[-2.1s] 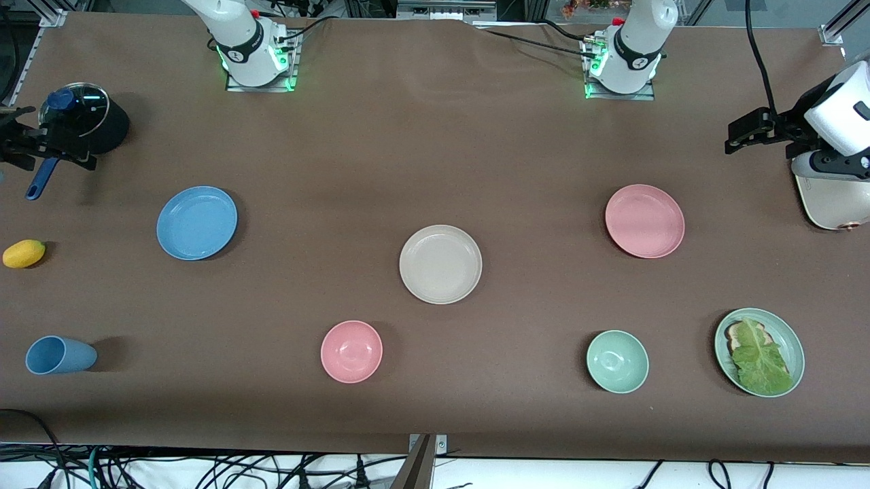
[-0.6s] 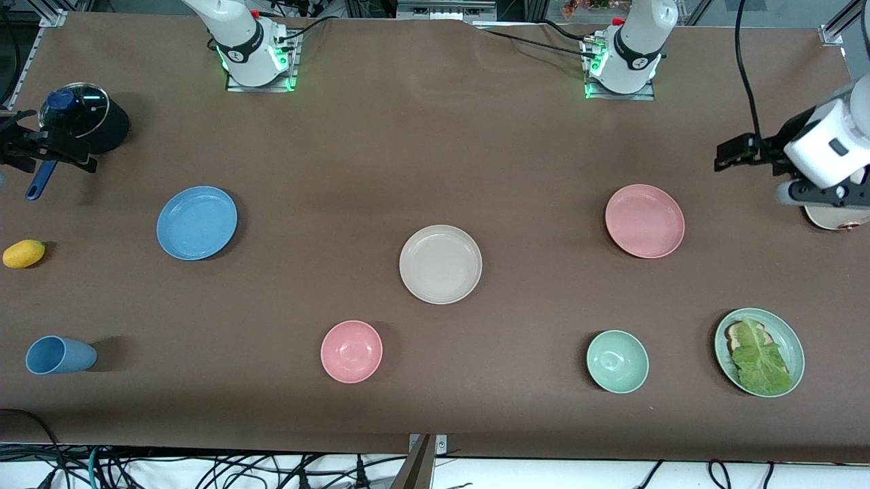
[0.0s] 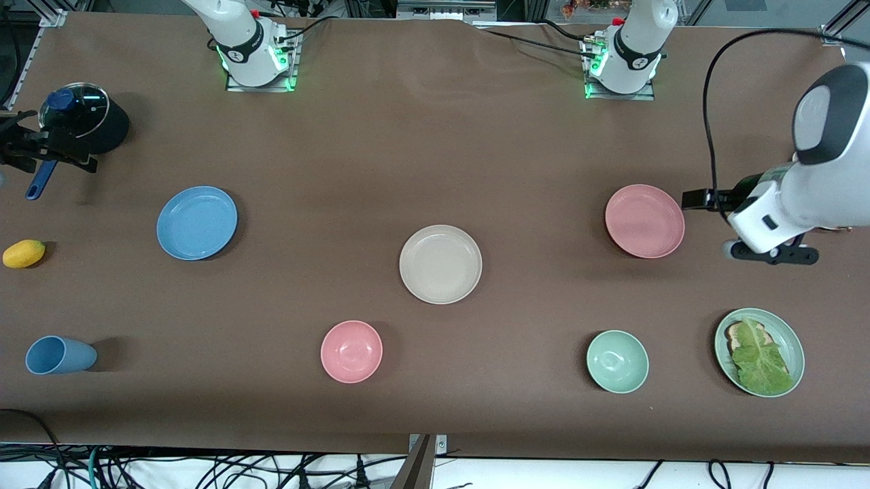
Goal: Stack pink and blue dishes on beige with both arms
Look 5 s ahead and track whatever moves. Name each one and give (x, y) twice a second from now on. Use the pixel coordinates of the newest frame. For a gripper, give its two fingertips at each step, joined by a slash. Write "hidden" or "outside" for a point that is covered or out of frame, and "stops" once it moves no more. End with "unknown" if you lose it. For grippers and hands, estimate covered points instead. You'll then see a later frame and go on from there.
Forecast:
robot's left gripper: (686, 203)/(733, 207) (675, 227)/(717, 227) (694, 238)/(726, 240) (687, 239)/(718, 245) (691, 228)/(718, 237) (687, 227)/(711, 237) (679, 229)/(702, 240) (682, 221)/(704, 230) (674, 222)/(694, 230) (672, 225)/(686, 230) (676, 229)/(677, 229)

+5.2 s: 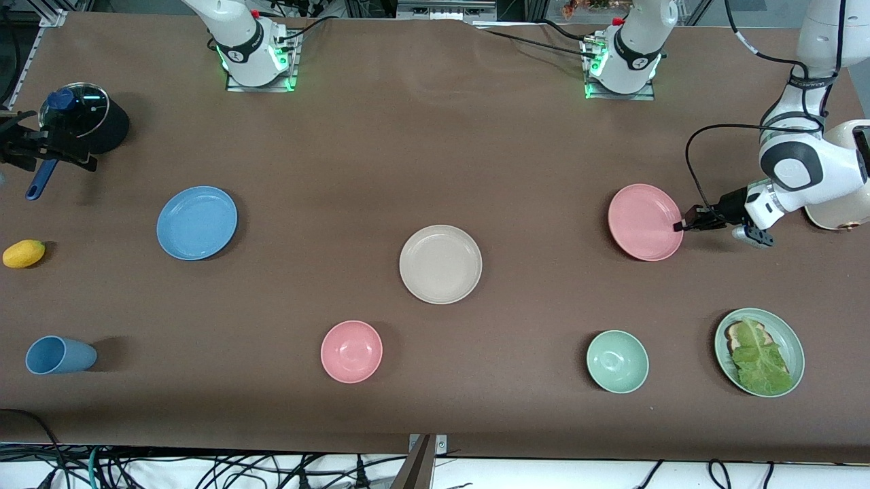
pink plate: (646, 223) (647, 228) (618, 234) (566, 240) (509, 241) (466, 245) (446, 251) (443, 254) (442, 258) stops
robot's left gripper: (676, 229)/(677, 229) (679, 235)/(680, 236) (654, 242)/(655, 243) (602, 246)/(604, 246) (541, 237)/(543, 237) (502, 241)/(504, 241) (480, 244)/(482, 244) (481, 249)/(483, 249) (480, 251)/(481, 251) (473, 255)/(489, 253) (477, 255)/(502, 253)

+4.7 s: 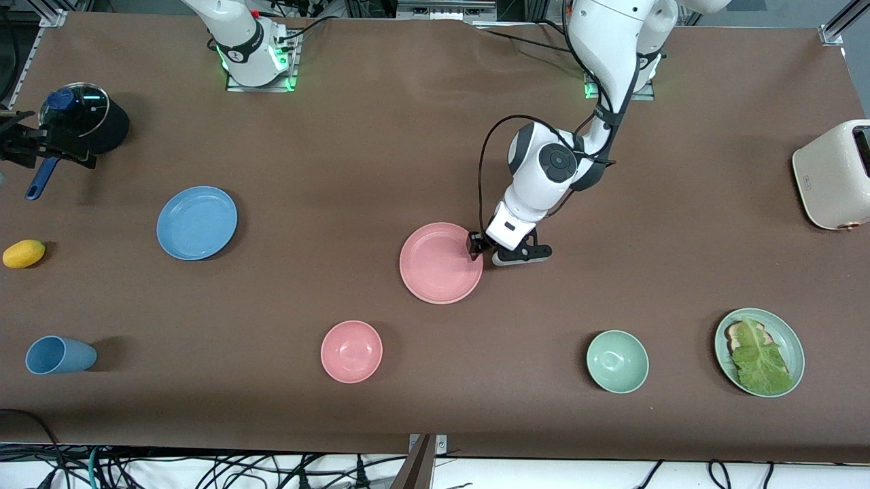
blue plate: (197, 223) (197, 223) (197, 223) (197, 223) (197, 223) (197, 223) (196, 225) (230, 237) (295, 241) (373, 260) (431, 260)
robot's left gripper: (472, 257)/(493, 255) (484, 247)/(512, 245) (507, 235)/(541, 235) (524, 220)/(562, 221) (562, 211)/(610, 213) (624, 219)/(674, 220) (679, 215)/(732, 219) (735, 221)/(787, 223) (745, 219)/(797, 226) (767, 218)/(820, 227) (749, 202)/(802, 217)
robot's right gripper: (36, 163)/(91, 164) (49, 166)/(100, 168) (81, 197)/(121, 202) (132, 218)/(159, 217) (146, 223)/(168, 220) (159, 221)/(170, 220) (164, 223)/(166, 223) (170, 233)/(171, 233) (251, 241)/(253, 241) (334, 251)/(336, 251) (398, 251)/(400, 251)

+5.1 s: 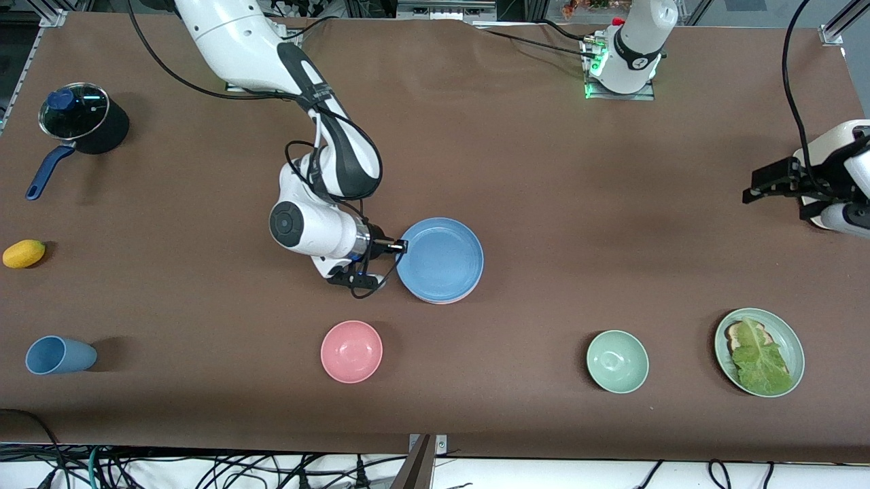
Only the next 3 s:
robot's left gripper: (745, 196)/(797, 211) (730, 179)/(783, 195) (724, 171)/(777, 186) (725, 162)/(777, 172) (723, 160)/(775, 165) stops
robot's right gripper: (401, 250)/(402, 250) (407, 251)/(409, 251) (404, 250)/(406, 250) (384, 249)/(403, 249) (301, 261)/(341, 262) (166, 236)/(214, 241) (85, 184)/(139, 189)

